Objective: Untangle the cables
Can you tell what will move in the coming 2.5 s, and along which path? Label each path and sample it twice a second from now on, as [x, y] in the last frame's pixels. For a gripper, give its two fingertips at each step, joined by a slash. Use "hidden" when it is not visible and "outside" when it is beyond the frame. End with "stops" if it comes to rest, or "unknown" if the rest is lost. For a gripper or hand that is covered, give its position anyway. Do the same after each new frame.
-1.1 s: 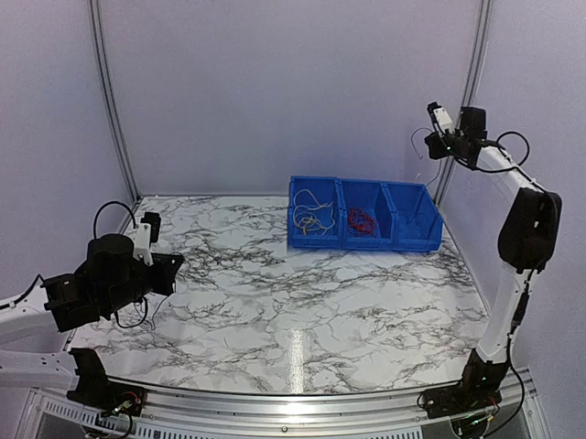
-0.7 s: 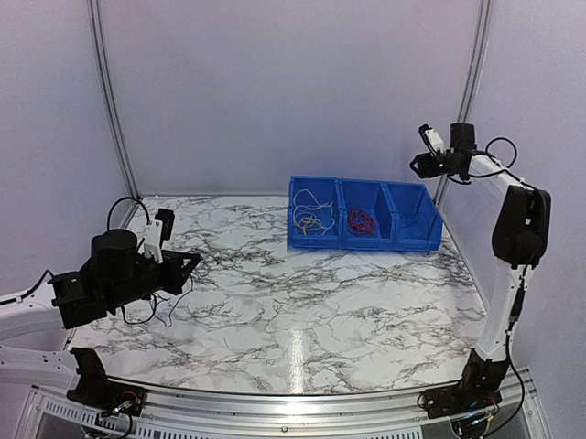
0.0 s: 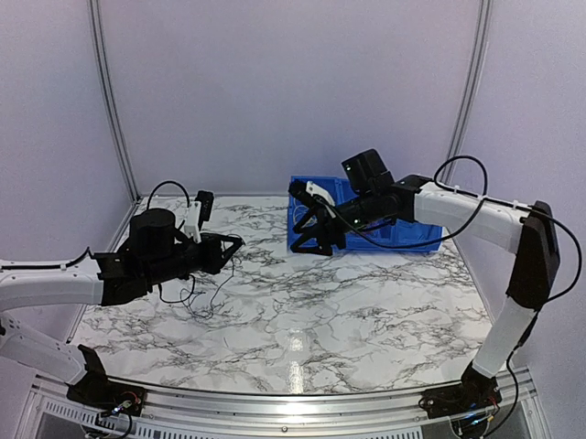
thin dark blue cable: [211, 293] [235, 285] [258, 276] [289, 257] [358, 184] [401, 185]
robot's left gripper: [240, 242]/[240, 242] [247, 224]/[247, 224] [237, 218]/[237, 218] [208, 231]/[222, 230] [196, 239]/[212, 237] [196, 242]/[212, 241]
robot's right gripper: [293, 248]/[296, 230] [257, 263]/[259, 244] [242, 266]/[242, 265] [283, 199]/[283, 199] [366, 124]/[366, 124] [408, 143]/[408, 142]

